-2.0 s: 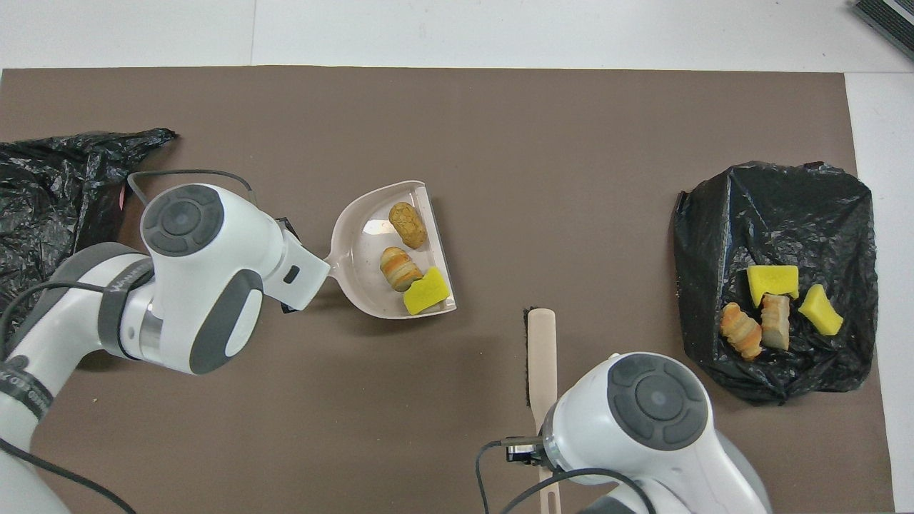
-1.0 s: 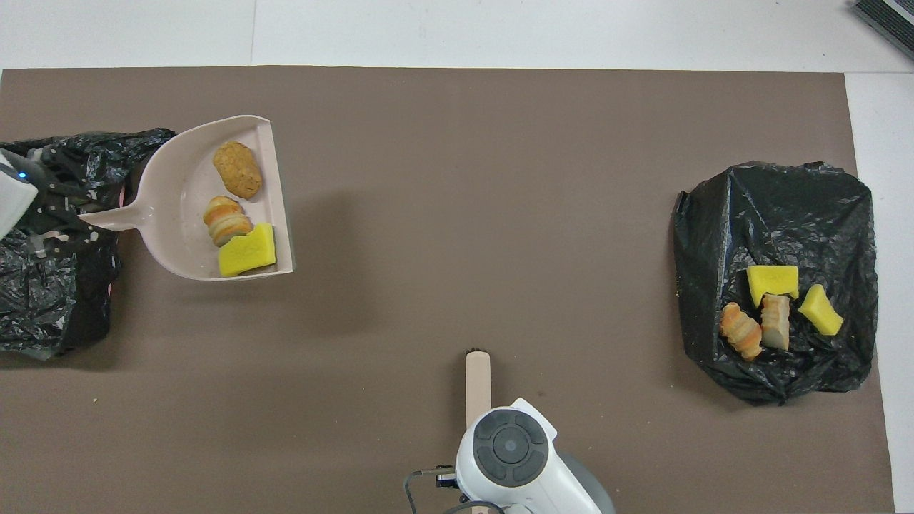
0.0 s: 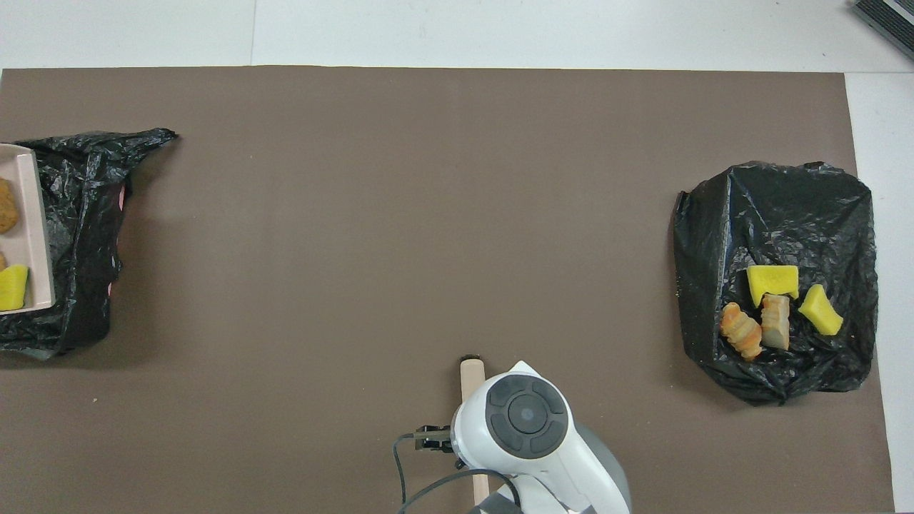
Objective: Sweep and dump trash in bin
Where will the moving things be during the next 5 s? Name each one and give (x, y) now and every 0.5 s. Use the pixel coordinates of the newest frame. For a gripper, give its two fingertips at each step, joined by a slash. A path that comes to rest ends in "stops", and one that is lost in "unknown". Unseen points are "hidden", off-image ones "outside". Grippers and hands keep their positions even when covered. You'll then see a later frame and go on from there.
beige dustpan: (4, 230) (3, 250) (1, 190) (1, 190) hidden (12, 231) (53, 219) (192, 202) (299, 208) (367, 214) (448, 215)
brown nugget: (3, 206) hidden (37, 210) (47, 208) (69, 203) (69, 203) hidden hidden hidden (69, 203) (69, 203)
striped bread piece: (0, 261) hidden (11, 258) (21, 257) (41, 254) hidden hidden (41, 254) hidden hidden (41, 254)
robot's left gripper: outside outside outside outside outside outside outside (129, 266)/(109, 253) (293, 281)/(270, 276) (426, 276)/(407, 275) (455, 269)/(435, 268)
robot's right gripper: (496, 442)/(438, 441) (512, 381)/(448, 380) (621, 310)/(554, 312) (688, 284)/(617, 284) (745, 268)/(671, 261) (810, 266)/(733, 256) (867, 273)/(789, 263) (885, 256)/(806, 247) (912, 254)/(833, 243) (901, 265)/(821, 256) (901, 264)/(822, 255)

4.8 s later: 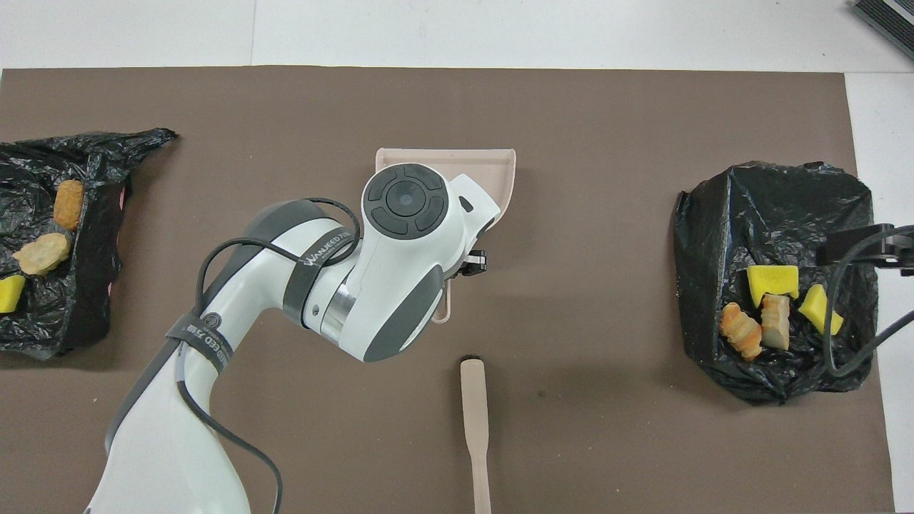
beige dustpan: (446, 216) (454, 214) (470, 236) stops
robot's left gripper: (450, 269)/(431, 269) (461, 270)/(442, 270) (484, 287)/(454, 287) (440, 241)/(383, 247) (307, 207)/(246, 207) (164, 217)/(97, 205) (81, 227)/(6, 218) (100, 222)/(21, 219) (97, 245)/(17, 241) stops

